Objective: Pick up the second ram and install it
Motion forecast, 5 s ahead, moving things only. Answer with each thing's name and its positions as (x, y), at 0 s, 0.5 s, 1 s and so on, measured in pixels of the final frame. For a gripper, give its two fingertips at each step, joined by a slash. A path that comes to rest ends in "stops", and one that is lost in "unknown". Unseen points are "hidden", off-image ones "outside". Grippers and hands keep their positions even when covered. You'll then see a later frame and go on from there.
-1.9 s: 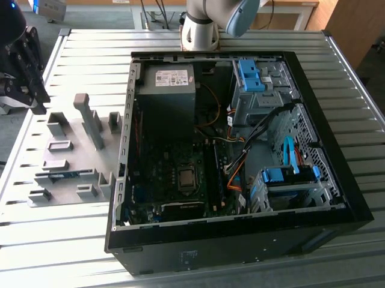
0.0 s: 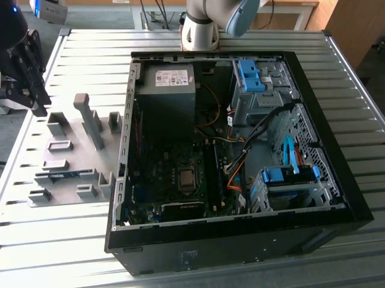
black robot gripper: (43, 116)/(48, 104) (43, 117)/(48, 105) (44, 118)/(49, 106) (44, 120)/(49, 108) (45, 121)/(49, 109) (45, 123)/(50, 111) (46, 124)/(51, 112) (46, 126)/(52, 114) (47, 128)/(52, 115) stops

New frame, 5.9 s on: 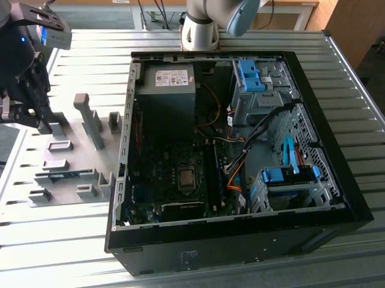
black robot gripper: (48, 133)/(52, 121) (48, 137)/(53, 124) (48, 140)/(53, 128) (48, 144)/(53, 131) (48, 148)/(53, 135) (49, 152)/(54, 139) (50, 157)/(55, 144) (50, 159)/(55, 146) (51, 162)/(55, 148) (52, 164)/(56, 150) (52, 164)/(56, 151)

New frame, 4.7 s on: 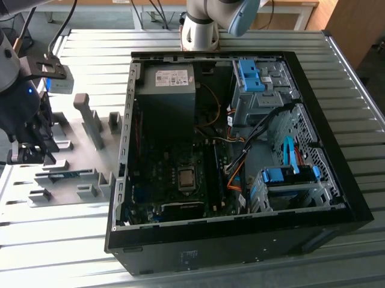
black robot gripper: (52, 164)/(56, 151) (52, 164)/(56, 152) (52, 165)/(57, 152) (52, 165)/(57, 152) (53, 165)/(57, 152) (53, 166)/(58, 153) (54, 168)/(58, 155) (54, 170)/(58, 157) (55, 172)/(59, 159) (56, 173)/(60, 161) (58, 175)/(61, 163)

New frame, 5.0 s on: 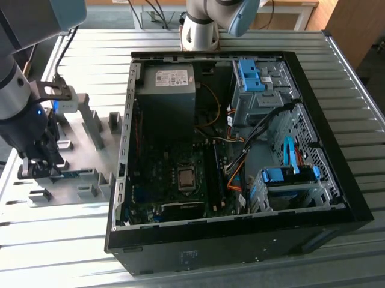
black robot gripper: (58, 175)/(61, 163) (59, 177)/(63, 165) (60, 178)/(64, 166) (61, 179)/(64, 167) (62, 180)/(65, 168) (63, 181)/(66, 169) (63, 180)/(66, 170) (64, 179)/(66, 171) stops

